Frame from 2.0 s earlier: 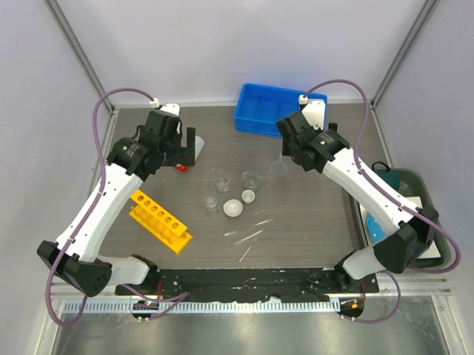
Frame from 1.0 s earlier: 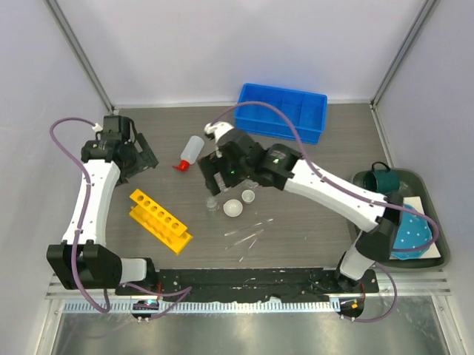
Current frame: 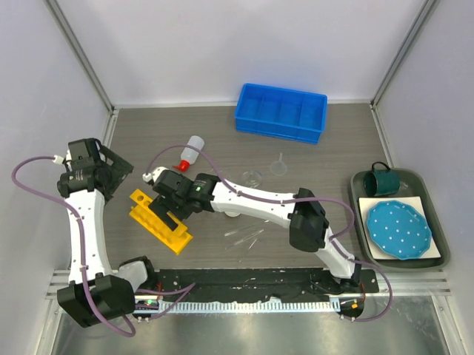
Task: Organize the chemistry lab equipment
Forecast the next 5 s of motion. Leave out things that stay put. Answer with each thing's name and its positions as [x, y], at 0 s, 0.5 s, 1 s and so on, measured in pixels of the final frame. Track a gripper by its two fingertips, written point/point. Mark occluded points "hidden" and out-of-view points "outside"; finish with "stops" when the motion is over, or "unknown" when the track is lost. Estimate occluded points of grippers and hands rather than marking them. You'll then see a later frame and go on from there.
yellow test tube rack: [160, 221] [160, 221] [159, 222] [160, 221] [159, 216] [155, 203] [206, 134] [290, 120] [315, 145] [318, 175] [317, 175]
robot's left gripper: [111, 195]/[128, 171] [107, 201]/[124, 176] [106, 201]/[123, 176] [106, 201]/[123, 176] [105, 201]/[122, 176] [102, 202]/[120, 177] [101, 202]/[118, 177] [118, 200]/[137, 178] [140, 185]/[165, 172] [145, 182]/[171, 172] [144, 181]/[171, 172]
robot's right gripper: [170, 223]/[188, 204] [169, 234]/[184, 212] [169, 234]/[184, 213] [174, 232]/[182, 219] [175, 230]/[182, 220] [171, 217]/[178, 207] [205, 152]/[216, 146] [303, 129]/[316, 129] [310, 175]/[322, 176] [316, 191]/[327, 194] [312, 186]/[323, 190]

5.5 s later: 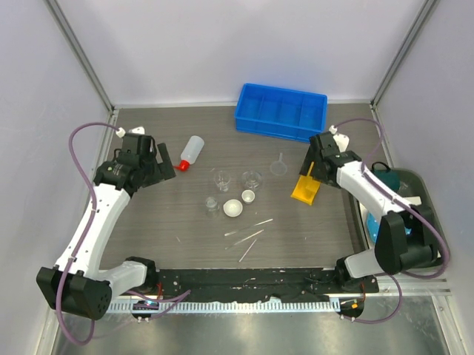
robot's left gripper: [144, 182]/[171, 173] [173, 181]/[202, 185] [212, 218]/[235, 234] [231, 242]/[250, 254] [235, 245]/[253, 255] [222, 230]/[239, 239] [223, 228]/[238, 237] [221, 225]/[235, 234] [229, 227]/[240, 235] [236, 229]/[240, 233] [235, 225]/[239, 227]
robot's right gripper: [308, 174]/[332, 183] [276, 167]/[305, 167] [279, 196]/[307, 191] [287, 202]/[315, 198] [287, 204]/[315, 200] [285, 204]/[312, 200] [283, 204]/[310, 201] [282, 204]/[309, 200] [283, 206]/[309, 201] stops

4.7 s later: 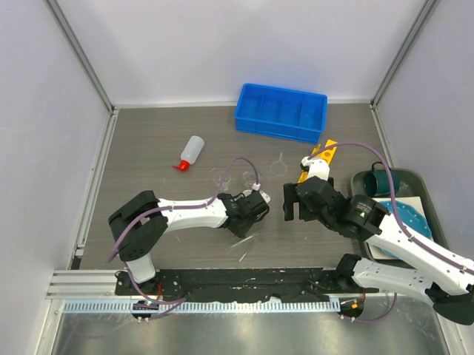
clear glass test tube: [248, 227] [253, 215] [259, 203] [259, 222] [257, 232] [258, 232] [258, 234] [279, 205] [307, 164] [335, 130] [337, 129]
robot's left gripper: [237, 228]/[240, 231] [240, 219]/[243, 222] [246, 214]/[250, 217] [255, 231]/[256, 235] [250, 238]/[250, 242] [251, 238]/[251, 242] [252, 238]/[252, 243] [248, 216]/[255, 240] [219, 186]/[242, 202] [208, 196]/[232, 211] [204, 197]/[229, 211]
robot's right gripper: [285, 207]/[312, 202] [288, 205]/[315, 201] [307, 201]/[334, 198] [275, 207]/[296, 196] [267, 206]/[284, 194] [273, 219]/[284, 208] [274, 217]/[277, 214] [277, 210]/[281, 208] [306, 158]/[312, 157] [341, 114]/[347, 116] [340, 117]/[346, 118]

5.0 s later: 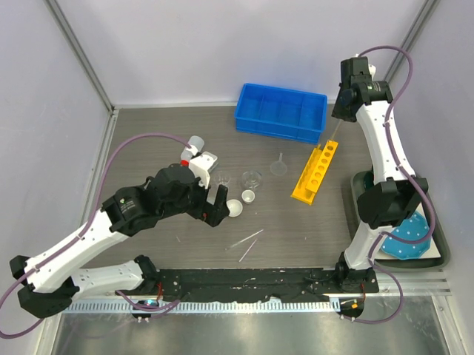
clear glass test tube: [337, 129] [336, 134] [334, 141] [335, 144] [335, 144] [335, 144] hidden hidden hidden hidden hidden
robot's left gripper: [204, 197]/[228, 211] [204, 197]/[228, 212] [202, 197]/[226, 212] [201, 196]/[226, 212] [202, 197]/[226, 212] [203, 205]/[227, 220] [219, 231]/[235, 244] [226, 240]/[239, 252] [226, 242]/[235, 251] [232, 246]/[235, 250] [231, 246]/[234, 249]
robot's right gripper: [340, 117]/[346, 119] [338, 124]/[344, 125] [336, 134]/[341, 135] [336, 140]/[341, 141] [330, 142]/[344, 146] [330, 133]/[352, 138] [304, 155]/[328, 155] [304, 170]/[327, 169] [302, 170]/[325, 169] stops

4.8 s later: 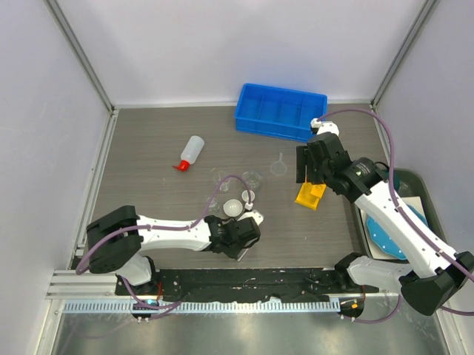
clear glass test tube: hidden hidden [266, 229] [274, 242] [274, 241] [275, 237] [274, 235] [276, 230] [292, 193] [324, 160] [338, 147]
robot's left gripper: [232, 247]/[235, 249] [240, 233]/[243, 236] [249, 240]/[251, 243] [254, 253]/[255, 256] [258, 250]/[258, 253] [260, 246]/[260, 249] [260, 244]/[260, 248] [260, 229]/[262, 251] [231, 197]/[253, 212] [207, 206]/[231, 219] [203, 210]/[226, 223]
robot's right gripper: [300, 173]/[323, 172] [300, 174]/[323, 172] [300, 192]/[320, 189] [285, 219]/[298, 214] [285, 224]/[293, 220] [285, 222]/[289, 221] [286, 222]/[288, 221] [285, 220]/[287, 220] [294, 183]/[298, 182] [337, 147]/[342, 149] [344, 136]/[348, 137]

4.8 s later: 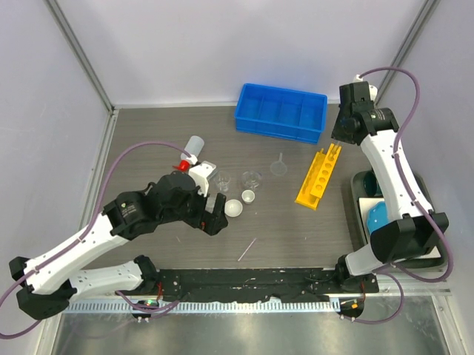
robot's left gripper: [203, 209]/[227, 222] [204, 210]/[228, 223] [204, 210]/[228, 224] [204, 210]/[228, 223] [203, 210]/[227, 224] [203, 210]/[227, 224] [204, 211]/[227, 225] [204, 214]/[228, 227] [210, 233]/[232, 244] [230, 242]/[250, 253] [228, 250]/[245, 259]
robot's right gripper: [340, 137]/[345, 138] [344, 135]/[349, 136] [341, 138]/[345, 140] [338, 142]/[342, 144] [334, 149]/[338, 150] [333, 151]/[336, 152] [328, 152]/[338, 155] [328, 143]/[344, 148] [308, 168]/[326, 169] [310, 182]/[327, 182] [309, 185]/[326, 186]

